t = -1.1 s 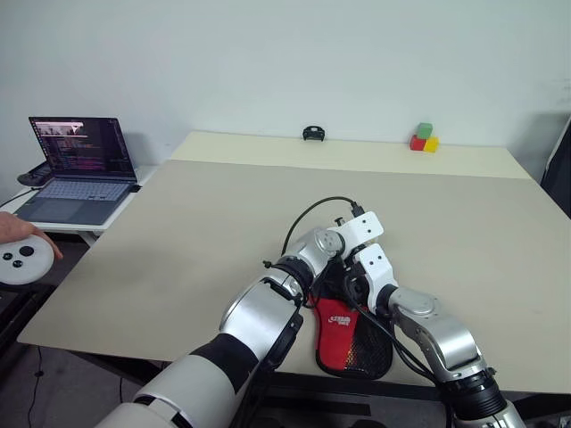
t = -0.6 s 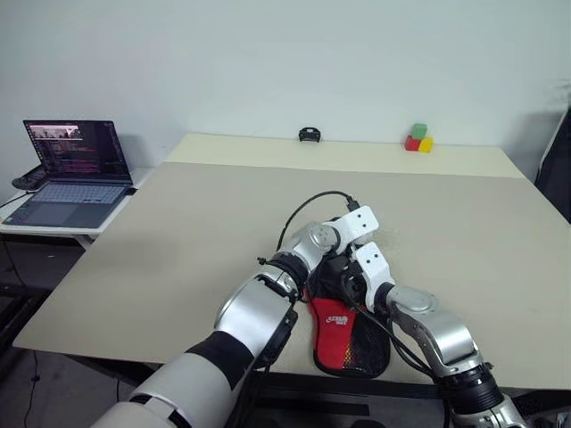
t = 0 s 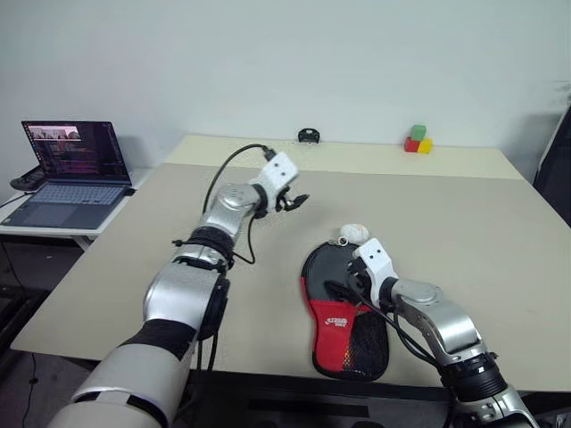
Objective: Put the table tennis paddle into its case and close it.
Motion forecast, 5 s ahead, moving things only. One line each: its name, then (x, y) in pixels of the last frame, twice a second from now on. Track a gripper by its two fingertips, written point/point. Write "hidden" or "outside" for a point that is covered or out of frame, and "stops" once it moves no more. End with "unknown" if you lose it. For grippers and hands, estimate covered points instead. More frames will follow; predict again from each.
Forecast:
white plush zipper charm: (354, 235) (358, 230) (357, 227) (355, 227) (353, 227) (349, 226) (346, 225) (347, 224) (353, 219) (359, 215) (381, 224)
left gripper: (309, 195)/(292, 181) (303, 235)/(289, 210) (336, 276)/(325, 243) (352, 289)/(341, 258) (353, 300)/(344, 263) stops
right gripper: (324, 283)/(348, 266) (339, 285)/(363, 266) (375, 251)/(398, 232) (378, 244)/(403, 227) (370, 212)/(396, 202) (340, 212)/(364, 209) (329, 226)/(352, 218) (337, 226)/(346, 221) (343, 222)/(352, 218) (350, 218)/(358, 214) (372, 226)/(379, 221)

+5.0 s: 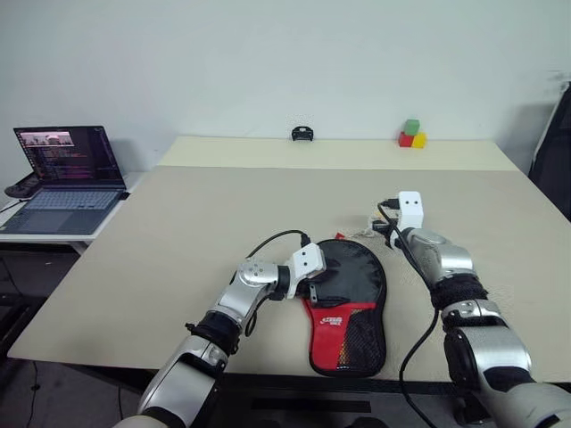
red and black paddle case: (345, 306) (350, 304) (353, 306) (355, 309) (357, 309) (358, 309) (359, 309) (362, 309) (364, 310) (363, 310) (360, 309)
white plush zipper charm: (381, 224) (406, 239) (422, 278) (429, 339) (415, 393) (389, 400) (382, 396) (376, 401) (360, 411) (359, 402) (358, 394)
left gripper: (350, 300)/(341, 264) (355, 298)/(346, 261) (358, 300)/(350, 263) (360, 300)/(352, 265) (362, 301)/(354, 265) (364, 301)/(355, 265) (365, 301)/(356, 265) (368, 303)/(360, 265) (370, 303)/(362, 266) (365, 290)/(356, 252) (348, 258)/(337, 218)
right gripper: (372, 226)/(379, 221) (398, 242)/(405, 237) (412, 279)/(420, 276) (420, 342)/(427, 334) (407, 400)/(414, 388) (381, 409)/(389, 394) (370, 407)/(379, 389) (372, 400)/(383, 371) (372, 356)/(386, 324) (384, 285)/(401, 263) (401, 243)/(423, 225)

